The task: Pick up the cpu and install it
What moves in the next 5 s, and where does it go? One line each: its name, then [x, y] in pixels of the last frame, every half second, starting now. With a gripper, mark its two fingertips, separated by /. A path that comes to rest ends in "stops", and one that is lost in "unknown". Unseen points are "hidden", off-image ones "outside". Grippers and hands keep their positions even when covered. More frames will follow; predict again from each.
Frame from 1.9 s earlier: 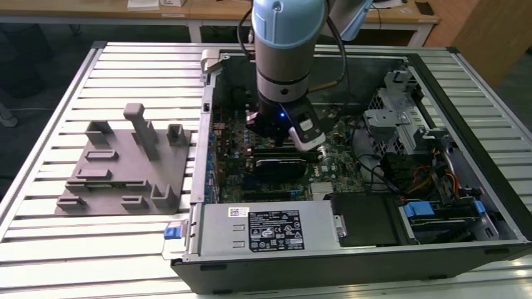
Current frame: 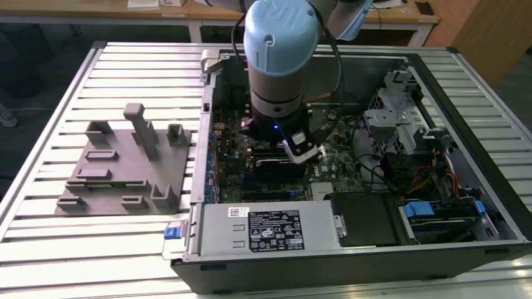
gripper: [273, 147]/[273, 147] [271, 148]/[271, 148] [269, 148]/[269, 148] [267, 146]/[267, 146] [267, 146]/[267, 146] [267, 146]/[267, 146] [267, 144]/[267, 144] [268, 140]/[267, 140] stops

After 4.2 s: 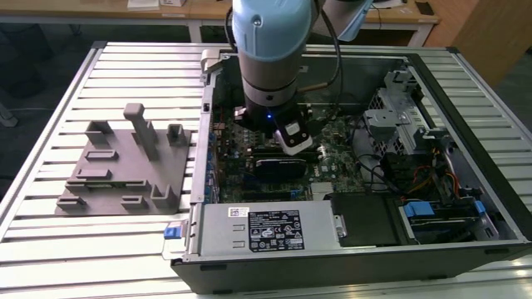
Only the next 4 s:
gripper: [269, 138]/[268, 138] [270, 141]/[270, 141] [271, 139]/[271, 139] [274, 137]/[273, 137] [276, 137]/[276, 137] [279, 136]/[279, 136] [282, 134]/[282, 134] [285, 134]/[285, 134] [288, 133]/[287, 133]

